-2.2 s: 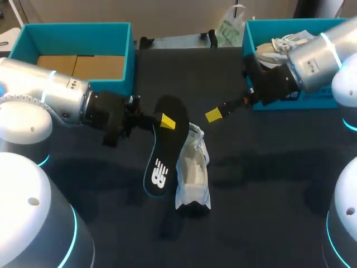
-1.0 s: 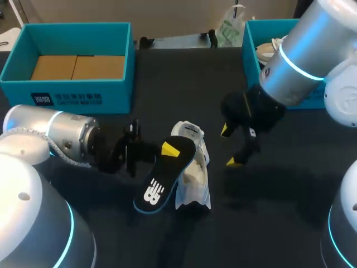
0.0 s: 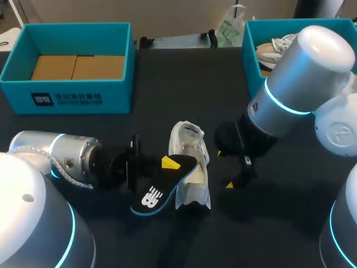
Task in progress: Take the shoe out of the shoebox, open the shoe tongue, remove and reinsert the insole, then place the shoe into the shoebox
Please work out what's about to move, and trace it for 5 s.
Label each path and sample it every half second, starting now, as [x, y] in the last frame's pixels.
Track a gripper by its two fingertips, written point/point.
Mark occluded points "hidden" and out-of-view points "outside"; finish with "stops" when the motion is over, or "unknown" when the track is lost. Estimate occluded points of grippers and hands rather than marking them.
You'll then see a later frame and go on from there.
black insole with white logo: [165, 184] [167, 190] [169, 188] [174, 186] [177, 184] [181, 180] [185, 178] [184, 175] [183, 175] [184, 174] [185, 173]
robot's left gripper: [178, 170]/[178, 172] [181, 178]/[181, 180] [183, 179]/[183, 181] [186, 175]/[186, 177] [187, 173]/[187, 176] [193, 174]/[193, 176] [197, 172]/[197, 174] [194, 171]/[194, 173] stops
robot's right gripper: [230, 187]/[222, 158] [224, 188]/[216, 159] [216, 188]/[210, 160] [216, 189]/[211, 162] stops

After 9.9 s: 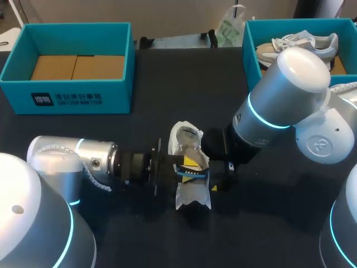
black insole with white logo: [191, 173] [191, 172] [191, 175] [191, 174] [191, 173] [190, 169] [190, 166] [191, 166] [191, 163] stops
robot's left gripper: [198, 167]/[197, 175] [200, 168]/[199, 175] [198, 174]/[198, 177] [197, 177]/[197, 179] [197, 176]/[196, 178] [196, 175]/[195, 177] [196, 170]/[196, 172] stops

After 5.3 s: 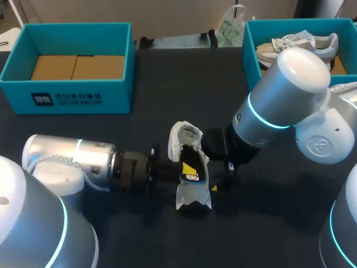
robot's left gripper: [195, 175]/[195, 177] [198, 171]/[198, 173] [199, 168]/[197, 178] [197, 175]/[196, 177] [200, 172]/[199, 177] [196, 178]/[196, 179] [199, 175]/[198, 178] [192, 173]/[190, 181] [182, 173]/[178, 181] [169, 168]/[165, 175] [158, 152]/[153, 157]
robot's right gripper: [215, 189]/[212, 162] [215, 189]/[212, 162] [215, 189]/[212, 162] [215, 189]/[212, 162] [215, 189]/[212, 162] [215, 189]/[212, 162] [215, 189]/[212, 162] [215, 189]/[212, 162] [215, 189]/[212, 162] [234, 175]/[231, 149] [255, 173]/[250, 147]

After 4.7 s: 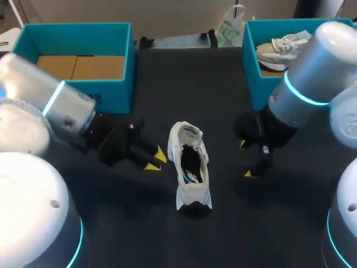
robot's left gripper: [165, 162]/[160, 168] [155, 148]/[150, 152] [150, 140]/[150, 141] [154, 138]/[153, 139] [158, 137]/[158, 137] [168, 138]/[167, 138] [183, 153]/[183, 153] [186, 170]/[185, 170] [185, 182]/[185, 182] [184, 178]/[183, 178] [183, 184]/[183, 184]
robot's right gripper: [248, 176]/[244, 150] [256, 173]/[252, 146] [277, 170]/[275, 144] stops

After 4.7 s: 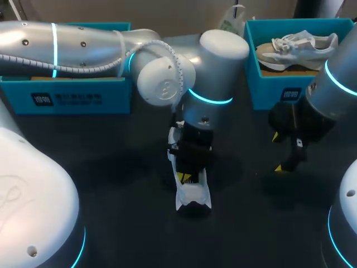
robot's left gripper: [182, 179]/[181, 179] [188, 181]/[188, 181] [178, 172]/[178, 172] [181, 178]/[181, 178] [183, 177]/[183, 177] [192, 187]/[192, 187] [192, 189]/[192, 189] [194, 189]/[194, 189] [195, 176]/[194, 176] [192, 169]/[191, 169] [201, 167]/[179, 170]

